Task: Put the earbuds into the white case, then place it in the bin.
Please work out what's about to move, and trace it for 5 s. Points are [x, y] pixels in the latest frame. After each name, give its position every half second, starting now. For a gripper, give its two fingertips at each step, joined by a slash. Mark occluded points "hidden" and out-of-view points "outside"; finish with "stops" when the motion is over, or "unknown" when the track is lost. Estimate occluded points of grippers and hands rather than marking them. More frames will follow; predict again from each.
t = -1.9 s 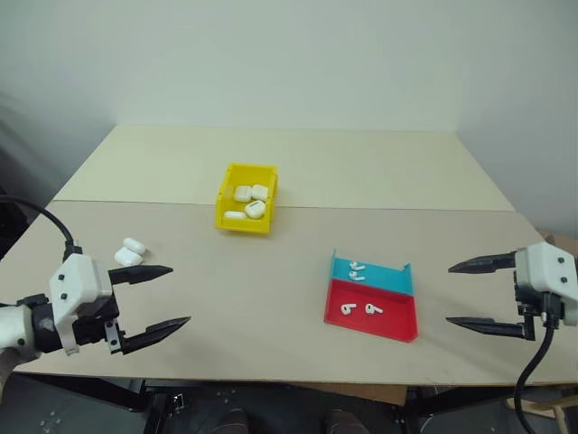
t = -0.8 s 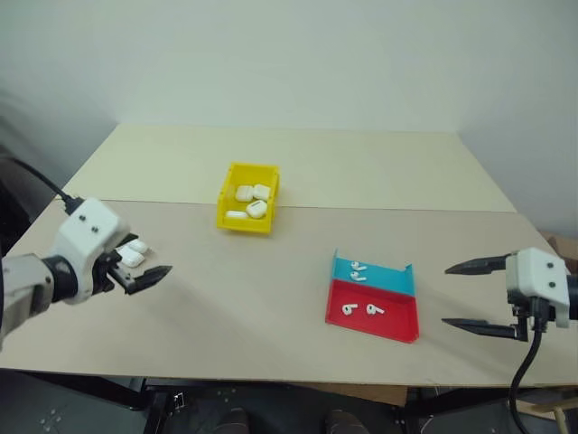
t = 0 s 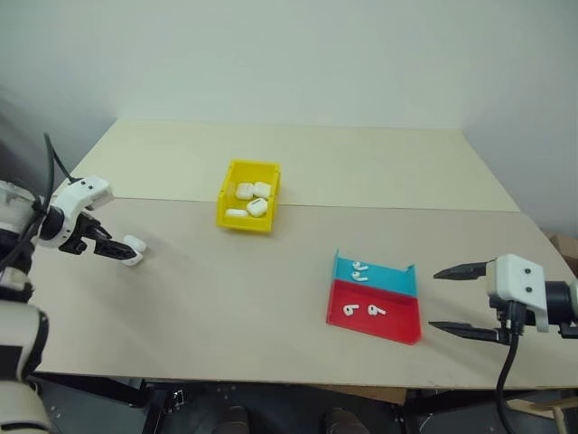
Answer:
white earbud charging case: [131, 251] [131, 251] [131, 251] [142, 239] [153, 226] [194, 219] [253, 260] [261, 300] [264, 312] stops
left gripper: [111, 237]/[137, 255] [119, 242]/[143, 259] [126, 249]/[148, 266] [136, 235]/[156, 254] [147, 222]/[165, 241] [189, 216]/[205, 239] [247, 253]/[268, 286] [256, 283]/[274, 325] [260, 294]/[276, 339] stops
right gripper: [433, 277]/[428, 323] [434, 278]/[429, 323] [434, 279]/[428, 324] [436, 276]/[428, 320] [437, 273]/[428, 317] [434, 265]/[427, 311] [407, 270]/[408, 317] [384, 300]/[381, 332] [374, 301]/[369, 322] [371, 299]/[366, 318] [370, 301]/[366, 316]

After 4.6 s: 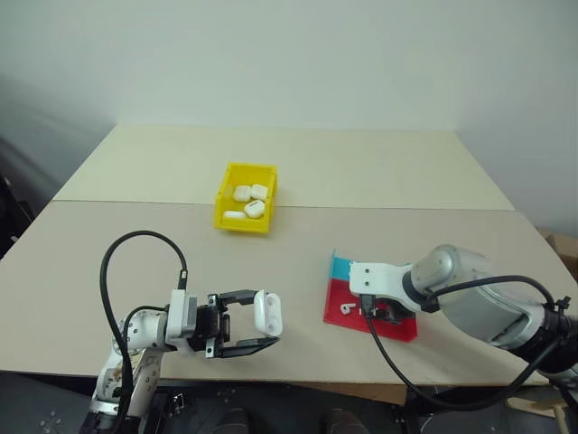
white earbud charging case: [268, 313] [267, 312] [267, 311] [267, 311] [279, 288] [290, 271] [299, 263] [300, 262] [301, 263] [297, 272] [271, 310]
white earbud: [373, 309] [373, 309] [373, 309] hidden [368, 243] [359, 214] [329, 216] [311, 229] [306, 241] [303, 258] [277, 297]
left gripper: [263, 294]/[280, 338] [262, 293]/[279, 337] [262, 293]/[278, 337] [262, 293]/[279, 336] [272, 270]/[293, 315] [283, 254]/[309, 302] [291, 247]/[319, 297] [292, 246]/[321, 295] [292, 247]/[321, 296] [288, 255]/[315, 303] [267, 289]/[280, 337]
right gripper: [370, 299]/[366, 317] [370, 302]/[367, 316] [369, 304]/[367, 315] [369, 306]/[368, 314] [368, 248]/[364, 260] [352, 204]/[349, 222] [321, 205]/[320, 226] [303, 218]/[302, 240] [299, 225]/[298, 251] [309, 222]/[308, 257] [345, 203]/[341, 232]

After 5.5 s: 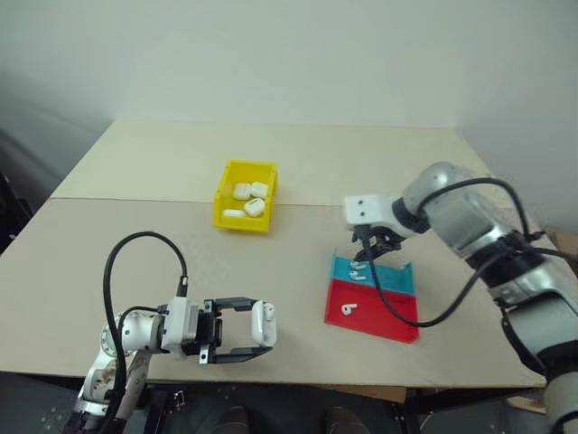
white earbud charging case: [264, 324] [266, 328] [269, 325] [269, 325] [271, 324] [271, 323] [272, 323] [282, 293] [297, 258] [305, 252] [314, 245]
white earbud: [269, 312] [271, 316] [274, 314] [274, 314] [275, 312] [276, 312] [276, 311] [287, 281] [302, 246] [310, 239] [319, 233]
white earbud: [357, 266] [357, 266] [357, 266] [357, 266] [354, 264] [353, 264] [353, 264] [358, 231] [364, 195] [351, 220] [333, 238]
left gripper: [262, 303]/[273, 347] [264, 307]/[275, 351] [266, 305]/[278, 349] [266, 305]/[278, 349] [268, 303]/[279, 346] [269, 302]/[279, 346] [269, 301]/[280, 346] [276, 274]/[294, 319] [289, 241]/[315, 288] [297, 236]/[322, 282] [305, 231]/[331, 277]
right gripper: [355, 241]/[353, 260] [358, 252]/[357, 268] [354, 258]/[355, 272] [353, 258]/[354, 272] [350, 259]/[352, 270] [350, 259]/[352, 269] [350, 259]/[351, 268] [356, 226]/[355, 236] [361, 187]/[357, 199] [350, 210]/[345, 226] [332, 228]/[328, 245]

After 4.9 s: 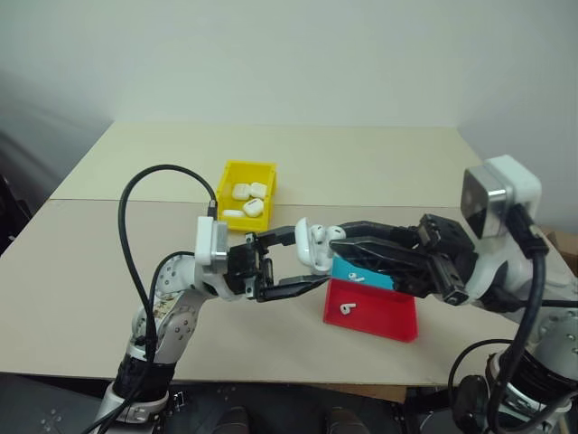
white earbud charging case: [314, 245] [314, 245] [314, 244] [314, 245] [320, 248] [339, 249] [343, 254] [334, 244] [269, 167] [247, 190] [241, 204]
white earbud: [334, 238] [329, 240] [324, 243] [322, 250] [328, 256] [347, 256] hidden hidden hidden hidden hidden
left gripper: [305, 231]/[331, 277] [305, 231]/[331, 276] [305, 231]/[331, 276] [305, 231]/[331, 276] [312, 234]/[335, 276] [331, 233]/[350, 271] [332, 236]/[350, 274] [325, 230]/[342, 266] [260, 166]/[282, 181] [241, 177]/[267, 182] [239, 195]/[265, 215]
right gripper: [333, 227]/[329, 244] [328, 230]/[323, 247] [323, 233]/[318, 249] [319, 237]/[315, 258] [337, 206]/[334, 227] [315, 218]/[315, 228] [308, 241]/[308, 248] [325, 196]/[325, 201] [371, 175]/[371, 179] [372, 193]/[372, 197] [382, 243]/[382, 246]

